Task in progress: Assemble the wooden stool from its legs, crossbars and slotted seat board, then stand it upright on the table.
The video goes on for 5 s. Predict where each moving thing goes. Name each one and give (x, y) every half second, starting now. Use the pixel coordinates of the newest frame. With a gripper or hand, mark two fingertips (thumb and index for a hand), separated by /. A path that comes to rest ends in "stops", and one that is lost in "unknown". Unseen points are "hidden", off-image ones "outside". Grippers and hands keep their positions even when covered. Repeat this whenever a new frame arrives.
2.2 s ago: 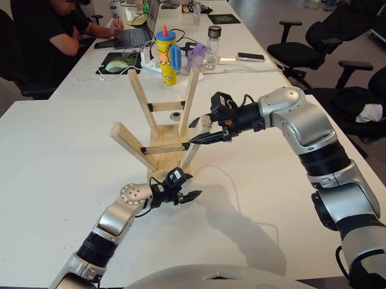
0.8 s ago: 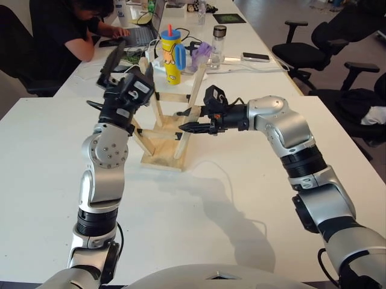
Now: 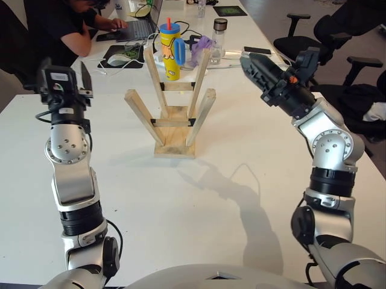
wooden stool: (174, 111) (174, 111) (174, 107) (174, 107) (180, 107) (176, 103) (170, 100) (157, 111) (173, 130) (203, 145) (200, 147)
left gripper: (48, 58)/(81, 61) (91, 102)/(115, 103) (106, 107)/(128, 108) (113, 95)/(127, 95) (119, 104)/(122, 104) (139, 111)/(142, 112) (136, 121)/(138, 121) (119, 127)/(122, 127) (104, 120)/(106, 121) (95, 116)/(97, 116) (112, 143)/(114, 143)
right gripper: (249, 53)/(241, 57) (218, 0)/(212, 2) (210, 44)/(207, 46) (234, 97)/(231, 98) (219, 104)/(216, 106) (201, 112)/(199, 114) (191, 96)/(189, 98) (152, 106)/(151, 108) (148, 128)/(147, 130) (176, 140)/(175, 142) (181, 153)/(180, 156)

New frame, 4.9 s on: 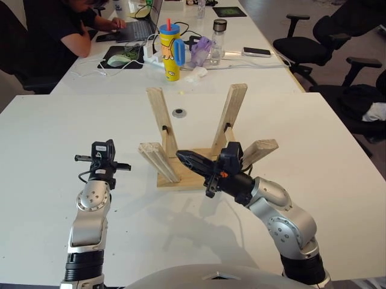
wooden stool: (201, 147) (199, 147) (197, 147) (195, 143) (190, 139) (185, 143) (185, 143) (185, 141) (187, 138) (189, 134) (184, 124)
left gripper: (109, 140)/(112, 140) (124, 156)/(126, 157) (138, 172)/(140, 174) (150, 181)/(150, 184) (142, 175)/(143, 177) (132, 175)/(133, 182) (132, 167)/(135, 183) (139, 156)/(142, 172) (135, 151)/(137, 160) (131, 146)/(133, 148) (121, 129)/(122, 124)
right gripper: (177, 151)/(176, 154) (198, 161)/(197, 164) (219, 171)/(218, 174) (237, 176)/(237, 178) (238, 166)/(236, 168) (238, 165)/(236, 171) (240, 162)/(234, 178) (232, 153)/(227, 168) (238, 147)/(233, 156) (243, 141)/(240, 143) (236, 120)/(231, 113)

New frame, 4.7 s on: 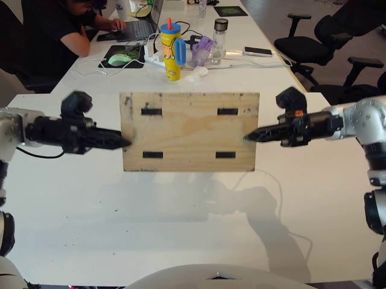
wooden stool: (189, 132) (180, 119) (179, 116) (179, 116) (179, 99) (179, 77) (184, 74) stops
left gripper: (130, 144)/(131, 143) (115, 119)/(115, 111) (102, 156)/(102, 153) (153, 189)/(154, 197) (159, 157)/(160, 166) (150, 110)/(152, 116) (155, 106)/(158, 109) (159, 108)/(162, 110) (165, 110)/(168, 110) (171, 106)/(174, 107) (167, 102)/(170, 103)
right gripper: (245, 139)/(243, 138) (230, 108)/(223, 97) (252, 128)/(250, 124) (230, 183)/(231, 186) (214, 156)/(215, 161) (204, 108)/(204, 113) (206, 103)/(204, 106) (210, 109)/(207, 111) (211, 114)/(208, 116) (204, 116)/(201, 117) (203, 116)/(200, 117)
human hand on the left: outside outside outside outside outside (76, 16)/(81, 13) (87, 24)/(93, 23) (106, 38)/(112, 40) (121, 50)/(127, 54) stops

